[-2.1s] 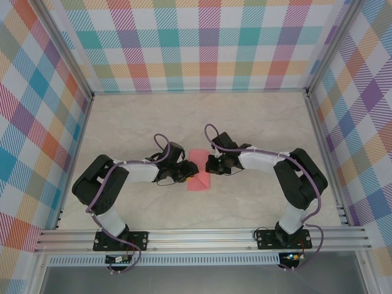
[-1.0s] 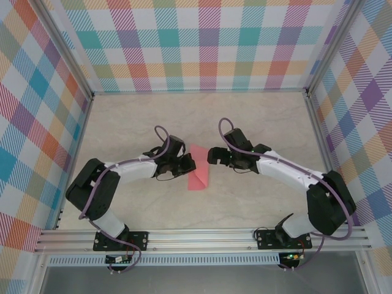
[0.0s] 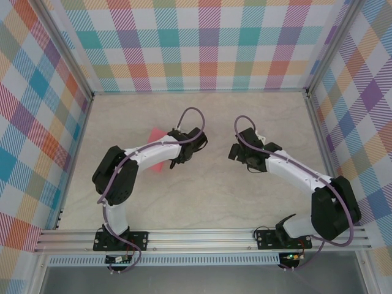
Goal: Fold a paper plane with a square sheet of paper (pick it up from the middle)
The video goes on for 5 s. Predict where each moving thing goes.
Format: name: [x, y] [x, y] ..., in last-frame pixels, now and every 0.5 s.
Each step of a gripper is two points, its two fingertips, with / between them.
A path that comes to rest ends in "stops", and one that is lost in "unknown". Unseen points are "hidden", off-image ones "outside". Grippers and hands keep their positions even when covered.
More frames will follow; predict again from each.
pink folded paper: [156, 150] [166, 154] [177, 158] [181, 160] [181, 160] [189, 165] [198, 171] stops
robot's left gripper: [167, 151]/[167, 151] [179, 160]/[182, 162] [190, 154]/[205, 156] [150, 157]/[169, 148] [133, 168]/[150, 155] [136, 168]/[153, 156] [146, 167]/[162, 156] [179, 163]/[186, 159] [192, 166]/[194, 165] [190, 168]/[191, 167] [190, 168]/[191, 167]
robot's right gripper: [236, 154]/[256, 161] [243, 152]/[263, 162] [237, 145]/[258, 154] [198, 148]/[215, 151] [165, 156]/[173, 157] [167, 165]/[175, 165] [186, 177]/[194, 175] [204, 167]/[212, 168] [207, 173]/[215, 175] [207, 177]/[215, 179] [206, 181]/[214, 184]

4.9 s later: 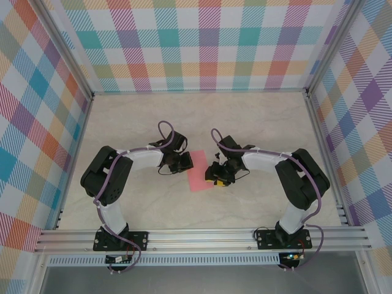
robot's left gripper: [190, 168]/[191, 167] [190, 168]/[191, 167] [190, 168]/[191, 167] [190, 168]/[191, 167] [190, 168]/[191, 167] [191, 168]/[192, 167] [189, 161]/[190, 161] [189, 162]/[190, 162] [189, 162]/[190, 162] [188, 160]/[188, 160] [182, 164]/[182, 164]
robot's right gripper: [206, 181]/[214, 184] [206, 183]/[214, 185] [206, 184]/[214, 187] [202, 183]/[209, 186] [206, 181]/[208, 181] [200, 175]/[201, 176] [197, 174]/[199, 175] [194, 171]/[195, 172] [192, 172]/[193, 172] stops

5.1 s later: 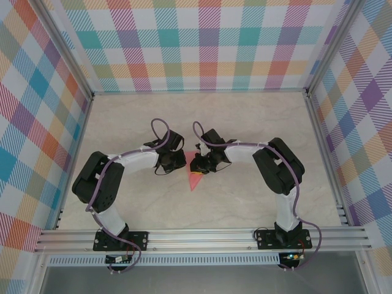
robot's left gripper: [181, 164]/[182, 164] [179, 166]/[180, 166] [179, 167]/[180, 166] [181, 167]/[182, 167] [188, 166]/[188, 166] [188, 168]/[188, 168] [187, 173]/[187, 173] stops

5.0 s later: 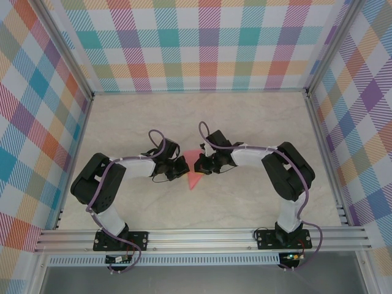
robot's right gripper: [194, 172]/[194, 172] [197, 175]/[197, 175] [202, 171]/[202, 171] [204, 168]/[204, 168] [206, 164]/[206, 164] [208, 161]/[208, 161] [196, 179]/[196, 179] [196, 183]/[196, 183] [193, 185]/[193, 185] stops

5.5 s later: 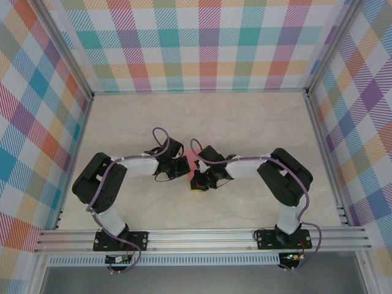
robot's left gripper: [188, 172]/[188, 172] [188, 171]/[188, 171] [181, 172]/[183, 171] [189, 181]/[189, 181] [192, 182]/[192, 182] [192, 184]/[192, 184] [192, 183]/[192, 183] [192, 182]/[192, 182] [192, 182]/[192, 182] [189, 185]/[189, 185] [189, 185]/[189, 185]
robot's right gripper: [192, 189]/[192, 189] [196, 181]/[196, 181] [195, 181]/[195, 181] [192, 181]/[192, 181] [194, 181]/[194, 181] [195, 180]/[195, 180] [200, 173]/[200, 173] [203, 168]/[203, 168] [202, 169]/[202, 169] [194, 181]/[194, 181] [196, 173]/[196, 173]

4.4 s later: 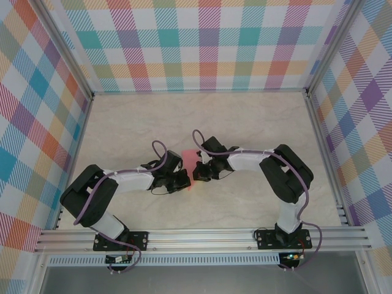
pink folded paper: [193, 167] [194, 167] [194, 166] [195, 166] [194, 166] [194, 166] [201, 151] [202, 155] [203, 159] stops
robot's left gripper: [190, 185]/[190, 185] [189, 185]/[189, 185] [189, 185]/[189, 185] [189, 173]/[189, 173] [187, 174]/[187, 174] [187, 174]/[187, 174] [176, 162]/[187, 160] [173, 157]/[190, 156] [185, 168]/[195, 171] [189, 169]/[199, 174] [194, 170]/[200, 175]
robot's right gripper: [194, 179]/[194, 179] [195, 176]/[195, 176] [205, 162]/[206, 163] [205, 163]/[211, 165] [201, 168]/[207, 171] [199, 167]/[200, 168] [208, 155]/[208, 155] [210, 153]/[210, 153] [207, 162]/[207, 162] [205, 163]/[205, 163] [203, 163]/[203, 163]

